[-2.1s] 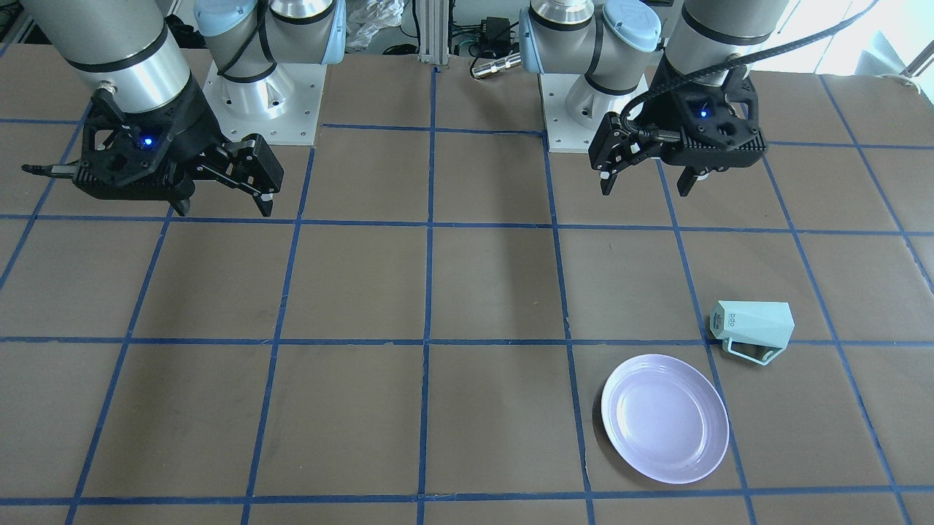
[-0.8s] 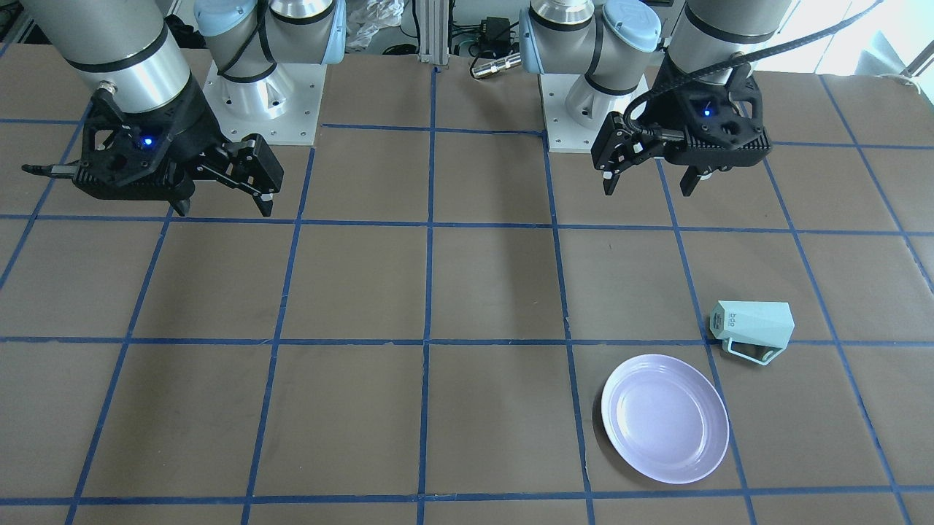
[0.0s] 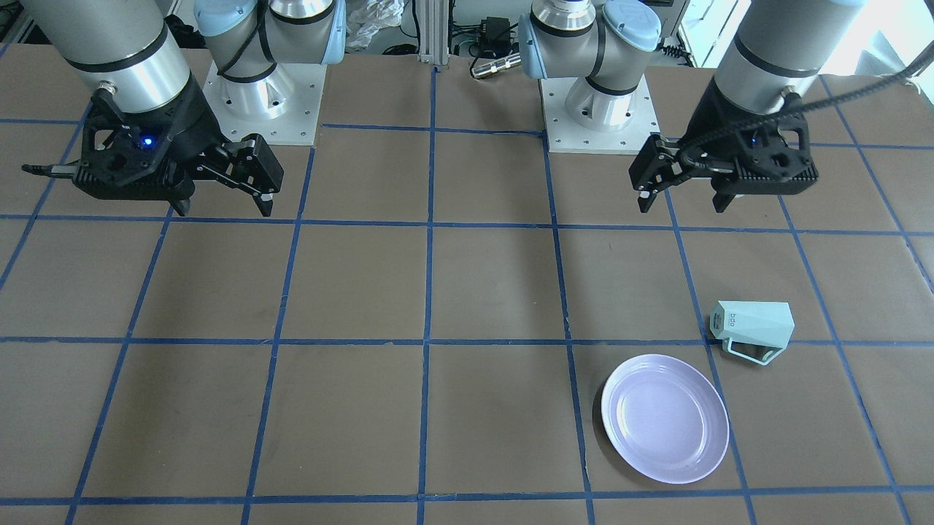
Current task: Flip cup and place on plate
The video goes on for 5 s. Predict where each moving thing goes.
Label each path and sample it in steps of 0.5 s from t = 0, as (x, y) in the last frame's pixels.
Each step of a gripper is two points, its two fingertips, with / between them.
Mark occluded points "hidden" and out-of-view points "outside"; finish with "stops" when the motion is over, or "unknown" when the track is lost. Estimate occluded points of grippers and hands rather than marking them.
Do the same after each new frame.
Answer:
robot's left gripper: (713, 208)/(644, 209) (781, 235)/(717, 235) (808, 261)/(752, 253) (829, 284)/(784, 270) (830, 303)/(795, 288) (821, 315)/(795, 299) (789, 312)/(776, 298) (776, 313)/(766, 298) (764, 312)/(758, 301) (758, 305)/(757, 302) (760, 298)/(759, 297)

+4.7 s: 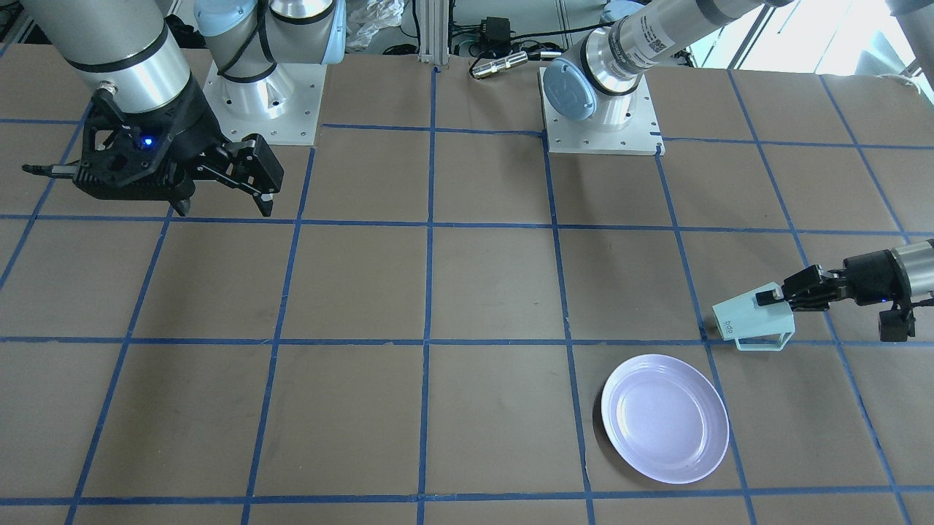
mint green faceted cup: (754, 316) (759, 310) (764, 304) (771, 298) (777, 295) (758, 314) (727, 339) (697, 364) (689, 383) (681, 400) (680, 400)
robot's left gripper: (758, 302)/(757, 300) (763, 294)/(762, 292) (763, 278)/(761, 276) (773, 264)/(770, 263) (763, 267)/(760, 266) (744, 290)/(739, 289) (712, 319)/(708, 318) (680, 336)/(676, 335) (670, 355)/(666, 353) (667, 370)/(663, 368) (663, 378)/(659, 376)

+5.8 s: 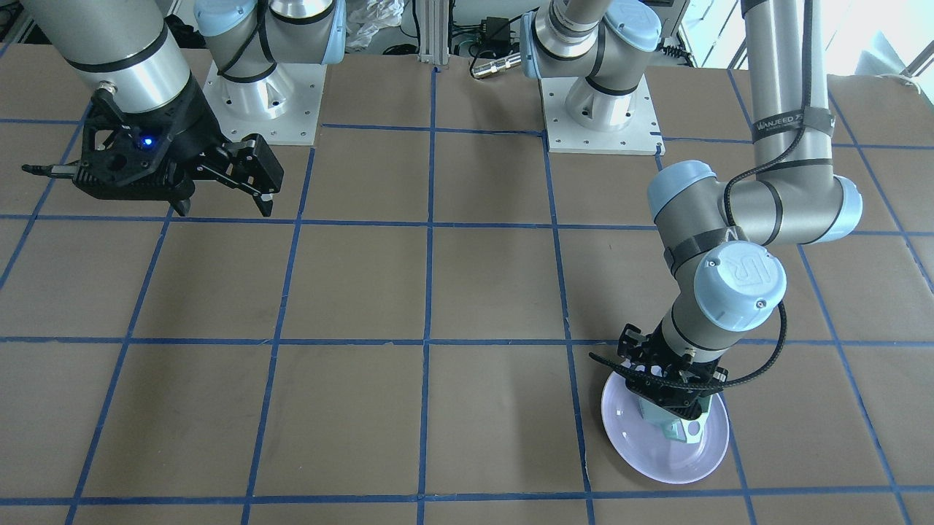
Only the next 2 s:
robot's left gripper: (672, 387)/(637, 369) (690, 365)/(630, 338) (670, 296)/(604, 278) (661, 225)/(590, 215) (663, 190)/(590, 185)

